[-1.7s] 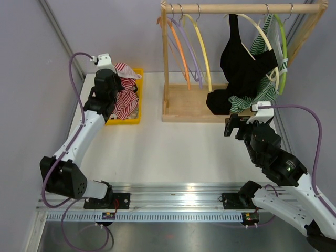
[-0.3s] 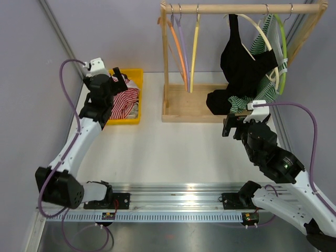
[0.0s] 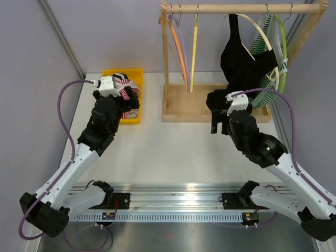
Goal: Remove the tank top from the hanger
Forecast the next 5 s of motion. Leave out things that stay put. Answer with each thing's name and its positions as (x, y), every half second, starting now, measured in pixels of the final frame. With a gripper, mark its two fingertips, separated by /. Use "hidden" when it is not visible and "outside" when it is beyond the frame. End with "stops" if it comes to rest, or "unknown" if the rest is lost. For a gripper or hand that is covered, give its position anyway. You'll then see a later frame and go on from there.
black tank top: (240, 72) (240, 72) (240, 72) (240, 72) (240, 72) (239, 72) (238, 70) (237, 80) (237, 106) (234, 132) (219, 138)
cream hanger: (261, 45) (261, 45) (261, 45) (261, 45) (260, 45) (257, 46) (259, 42) (259, 57) (255, 95) (250, 129) (233, 131)
yellow hanger: (194, 50) (195, 50) (197, 49) (198, 49) (199, 48) (200, 48) (201, 47) (202, 47) (199, 49) (195, 52) (193, 49)
robot's left gripper: (115, 95)/(135, 92) (120, 109)/(140, 108) (120, 112)/(140, 111) (118, 113)/(138, 112) (116, 113)/(136, 111) (117, 114)/(136, 113) (117, 114)/(137, 113) (119, 117)/(138, 116) (124, 119)/(143, 119) (127, 120)/(146, 121) (130, 120)/(149, 122)
robot's right gripper: (214, 119)/(235, 116) (215, 81)/(237, 78) (226, 46)/(250, 43) (251, 29)/(276, 25) (247, 37)/(265, 34) (254, 36)/(256, 35) (256, 32)/(258, 31) (257, 49)/(259, 48) (257, 95)/(259, 95) (256, 130)/(258, 129) (239, 134)/(241, 133)

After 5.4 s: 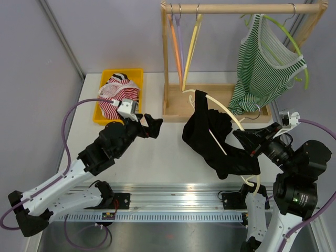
black tank top: (216, 140) (216, 140) (216, 140) (216, 140) (216, 139) (216, 139) (217, 143) (220, 145) (221, 142) (218, 147) (211, 160)
cream hanger: (231, 133) (231, 133) (231, 133) (231, 133) (230, 133) (231, 133) (232, 132) (232, 123) (236, 100) (235, 92) (234, 89)
yellow hanger: (192, 49) (192, 49) (192, 49) (193, 49) (194, 49) (194, 49) (194, 51) (195, 48) (218, 36) (219, 34) (219, 32)
orange hanger: (176, 50) (176, 50) (176, 50) (176, 50) (176, 50) (176, 50) (176, 50) (174, 50) (173, 50) (169, 48) (168, 47)
robot's left gripper: (143, 115)/(162, 119) (176, 103)/(196, 112) (188, 99)/(208, 107) (197, 99)/(205, 103) (199, 100)/(199, 100) (177, 87)/(177, 87) (178, 104)/(178, 104) (186, 141)/(186, 141) (185, 166)/(185, 166) (188, 178)/(188, 178) (194, 206)/(194, 206)
robot's right gripper: (236, 130)/(238, 129) (235, 130)/(237, 129) (235, 130)/(237, 129) (235, 130)/(237, 129) (235, 130)/(237, 130) (234, 132)/(236, 131) (236, 130)/(238, 129) (241, 120)/(243, 119) (245, 96)/(247, 96) (244, 85)/(246, 85) (240, 83)/(241, 83)

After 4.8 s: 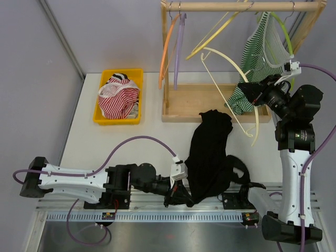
black tank top: (212, 162) (209, 158) (204, 154) stops
cream hanger: (234, 89) (235, 90) (244, 106) (255, 122) (264, 125) (265, 122) (266, 114) (263, 111) (260, 108) stops
yellow hanger: (219, 32) (219, 32) (226, 40) (238, 47) (251, 47) (259, 46) (267, 43) (267, 41) (266, 39) (274, 39) (273, 39)
green and white striped tank top: (261, 67) (263, 67) (266, 65) (265, 66) (264, 68) (260, 71) (256, 76) (257, 77) (259, 78) (262, 77) (262, 75)
green hanger: (281, 46) (282, 45) (285, 44) (284, 45) (284, 46) (280, 47) (277, 49) (279, 49) (281, 50) (289, 50) (288, 50)
robot's left gripper: (194, 203)/(194, 203) (189, 171)/(189, 171) (173, 132)/(173, 132) (165, 130)/(184, 136) (157, 129)/(177, 135) (156, 131)/(175, 137) (156, 133)/(175, 139) (156, 134)/(175, 140) (157, 135)/(176, 141) (157, 136)/(176, 143) (158, 138)/(176, 144)
robot's right gripper: (240, 84)/(242, 83) (240, 83)/(242, 83) (248, 99)/(250, 98) (259, 113)/(261, 113) (271, 115)/(273, 116) (271, 112)/(274, 112) (272, 100)/(274, 100) (268, 97)/(271, 97) (267, 101)/(269, 101) (269, 107)/(272, 107) (263, 108)/(265, 108)

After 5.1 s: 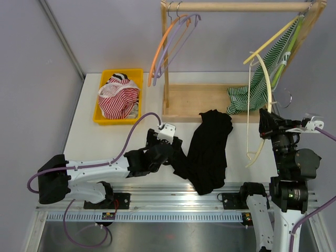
cream hanger: (260, 107) (253, 102) (245, 100) (247, 102) (245, 99) (245, 104) (247, 106) (255, 97) (255, 67) (235, 62) (212, 65)
yellow hanger: (273, 39) (267, 35) (261, 34) (263, 34) (251, 31) (246, 36) (242, 40) (245, 42) (245, 42) (246, 42) (249, 44)
green and white striped tank top: (262, 75) (259, 75) (255, 76) (255, 76) (256, 70) (251, 73) (248, 74) stops
green hanger: (288, 50) (282, 47) (274, 44) (276, 45) (270, 43) (261, 42) (254, 42) (254, 44) stops
purple hanger: (175, 44) (173, 41) (169, 36) (168, 35) (170, 35) (170, 37) (169, 37) (169, 37) (170, 38) (172, 38) (176, 39)
orange hanger: (167, 44) (165, 41) (161, 36) stops
wooden clothes rack: (231, 67) (228, 66) (224, 65) stops
robot's right gripper: (262, 108)/(264, 108) (241, 99)/(243, 98) (235, 104)/(236, 103) (236, 113)/(238, 112) (235, 116)/(237, 115) (237, 126)/(239, 125) (239, 121)/(241, 120) (242, 117)/(244, 116) (249, 84)/(251, 82) (233, 57)/(234, 57) (192, 63)/(194, 63)

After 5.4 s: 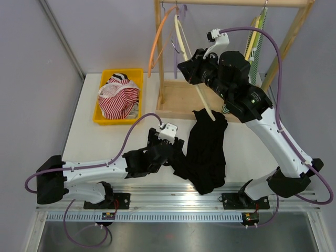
cream hanger: (193, 67) (200, 70) (207, 71) (209, 68) (205, 56) (216, 40) (216, 32) (216, 33) (216, 37) (210, 41) (209, 43)
purple hanger: (178, 39) (190, 39) (191, 36) (194, 37) (190, 39) (192, 39) (193, 39) (189, 38) (191, 40) stops
robot's right gripper: (180, 64)/(182, 64) (185, 67)/(186, 67) (196, 70)/(197, 70) (197, 66)/(199, 66) (199, 50)/(200, 50) (206, 30)/(207, 30) (209, 19)/(210, 20) (208, 24)/(209, 25) (206, 27)/(210, 29) (203, 25)/(221, 26) (243, 27)/(260, 27)

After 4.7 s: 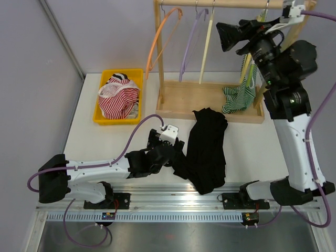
black tank top: (201, 153) (201, 153) (201, 153) (201, 153) (201, 153) (198, 151) (185, 152) (142, 146) (123, 104) (118, 74) (118, 82)
cream hanger: (207, 43) (209, 43) (209, 43) (210, 43) (209, 43) (213, 43) (215, 43) (215, 43) (214, 43) (213, 43) (212, 43)
robot's left gripper: (160, 138)/(178, 145) (160, 138)/(178, 145) (160, 138)/(179, 146) (183, 146)/(198, 158) (201, 162)/(214, 175) (203, 168)/(203, 168) (170, 159)/(170, 159) (129, 125)/(129, 125) (101, 67)/(101, 67) (103, 33)/(103, 33) (107, 79)/(107, 79)
robot's right gripper: (219, 23)/(241, 20) (240, 38)/(251, 39) (237, 49)/(247, 50) (240, 50)/(259, 52) (244, 52)/(269, 55) (245, 56)/(270, 59) (241, 60)/(266, 63) (238, 65)/(262, 68) (236, 68)/(260, 70) (232, 69)/(255, 72) (231, 71)/(254, 73)

